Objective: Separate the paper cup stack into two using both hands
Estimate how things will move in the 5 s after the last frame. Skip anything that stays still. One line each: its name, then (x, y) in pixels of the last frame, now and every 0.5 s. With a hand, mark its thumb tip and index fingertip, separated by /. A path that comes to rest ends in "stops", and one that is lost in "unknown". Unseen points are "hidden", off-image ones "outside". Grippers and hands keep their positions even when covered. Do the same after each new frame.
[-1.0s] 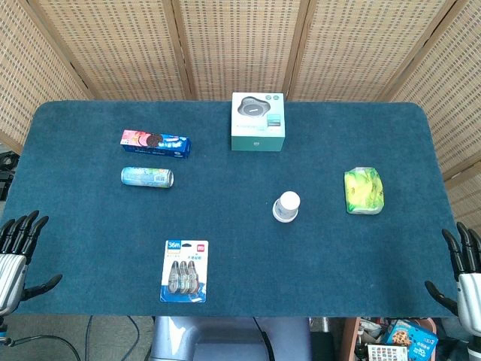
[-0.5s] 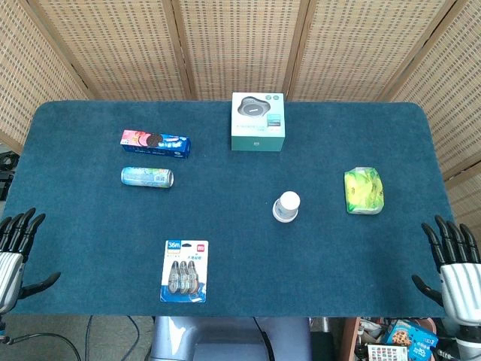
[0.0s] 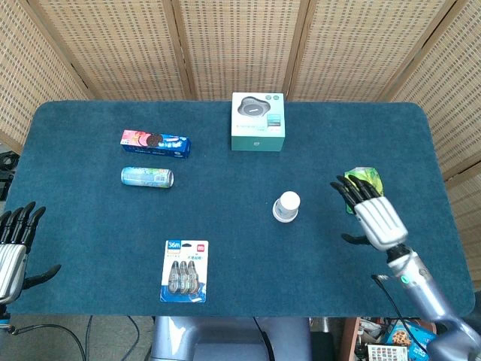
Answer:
white paper cup stack: (286, 207) (286, 207) (286, 207) (286, 208) (276, 205) (249, 200) (237, 196) (238, 199) (243, 195) (246, 193) (250, 191)
single white paper cup: (286, 209) (286, 209) (286, 209) (285, 210) (274, 206) (245, 202) (232, 197) (234, 200) (239, 197) (242, 195) (246, 191)
left robot hand: (60, 266)/(44, 208) (59, 262)/(44, 204) (58, 260)/(41, 202) (59, 259)/(43, 202) (70, 242)/(58, 186) (139, 210)/(148, 160) (189, 208)/(205, 164) (216, 206)/(231, 174) (223, 203)/(238, 176) (225, 198)/(237, 178) (228, 194)/(238, 179)
right robot hand: (343, 235)/(331, 183) (297, 219)/(285, 178) (289, 218)/(278, 185) (288, 215)/(283, 192) (282, 211)/(280, 186) (258, 203)/(259, 179) (247, 197)/(251, 174) (249, 199)/(253, 178) (254, 197)/(257, 176) (258, 197)/(261, 175) (262, 196)/(264, 174)

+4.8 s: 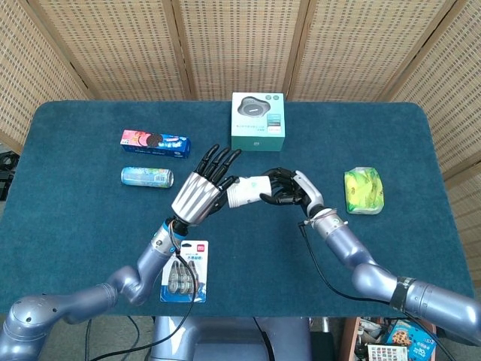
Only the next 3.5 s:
white paper cup stack: (250, 191) (252, 190) (254, 190) (267, 185) (282, 183) (298, 191) (311, 202) (318, 206)
single white paper cup: (245, 192) (247, 191) (249, 191) (227, 194) (195, 194) (157, 200) (143, 216) (146, 222)
left robot hand: (227, 195)/(238, 178) (229, 193)/(238, 180) (231, 193)/(239, 180) (219, 190)/(225, 179) (193, 185)/(198, 175) (156, 188)/(161, 179) (145, 204)/(150, 195) (147, 210)/(153, 202)
right robot hand: (261, 196)/(263, 174) (263, 196)/(265, 174) (265, 196)/(268, 174) (276, 190)/(279, 170) (289, 188)/(293, 168) (305, 196)/(307, 174) (318, 210)/(314, 185) (325, 216)/(317, 190)

